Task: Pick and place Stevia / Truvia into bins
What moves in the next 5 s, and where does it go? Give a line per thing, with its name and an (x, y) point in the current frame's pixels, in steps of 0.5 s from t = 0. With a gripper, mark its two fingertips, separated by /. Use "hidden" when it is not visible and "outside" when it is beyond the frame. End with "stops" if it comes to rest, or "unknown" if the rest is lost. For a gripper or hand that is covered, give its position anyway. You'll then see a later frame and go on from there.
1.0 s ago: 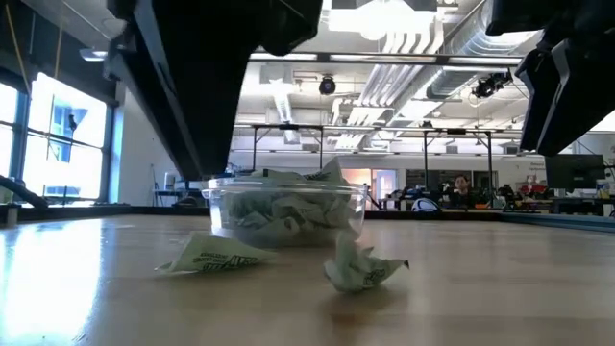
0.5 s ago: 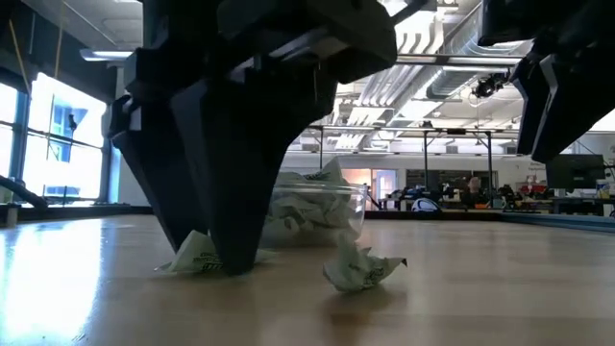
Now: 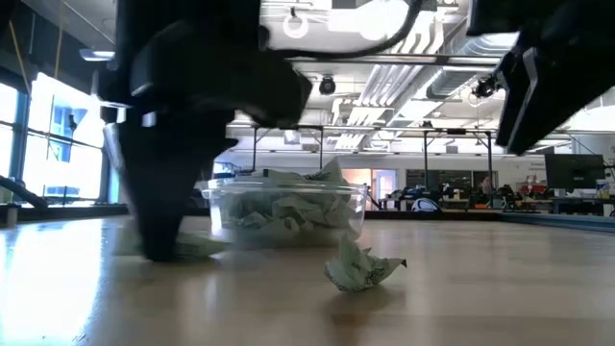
flat green sweetener packet: (171, 244) (269, 63) (261, 167) (271, 168) (280, 169) stops
crumpled green sweetener packet: (362, 266) (362, 266) (362, 266) (362, 266) (362, 266) (363, 265) (341, 210) (313, 154) (320, 185) stops
robot's left gripper: (162, 262)/(164, 264) (262, 74)/(264, 72) (250, 173)/(260, 169) (205, 125)/(223, 118) (163, 41)/(179, 29) (110, 18)/(125, 8) (62, 52)/(81, 47) (88, 111)/(107, 93) (146, 98)/(160, 74) (243, 66)/(253, 33) outside
robot's right gripper: (514, 153)/(500, 148) (489, 130)/(481, 127) (494, 133)/(485, 130) (488, 117)/(433, 136) (397, 202)/(321, 200) (420, 300)/(361, 281) (347, 216)/(346, 215) (328, 185)/(328, 186) (310, 168)/(309, 170) (390, 139)/(376, 141) (477, 70)/(464, 87)

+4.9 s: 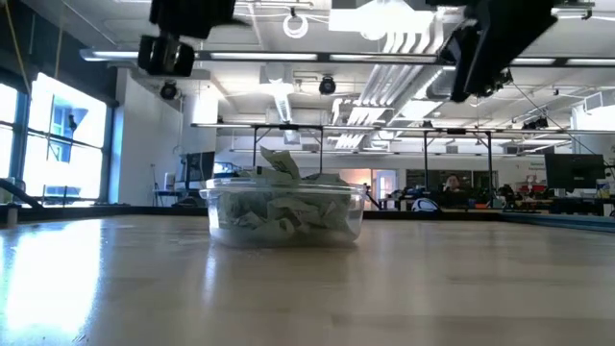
robot's left gripper: (247, 31)/outside outside (196, 12)/outside (165, 63)/(152, 39) (159, 115)/(151, 96) (159, 120)/(152, 100) (159, 120)/(152, 100) (159, 119)/(152, 100) (154, 117)/(145, 97) stops
robot's right gripper: (469, 98)/(454, 107) outside/(467, 0) (461, 43)/(462, 67) (495, 25)/(482, 49) (509, 72)/(492, 93) (515, 100)/(499, 118) stops

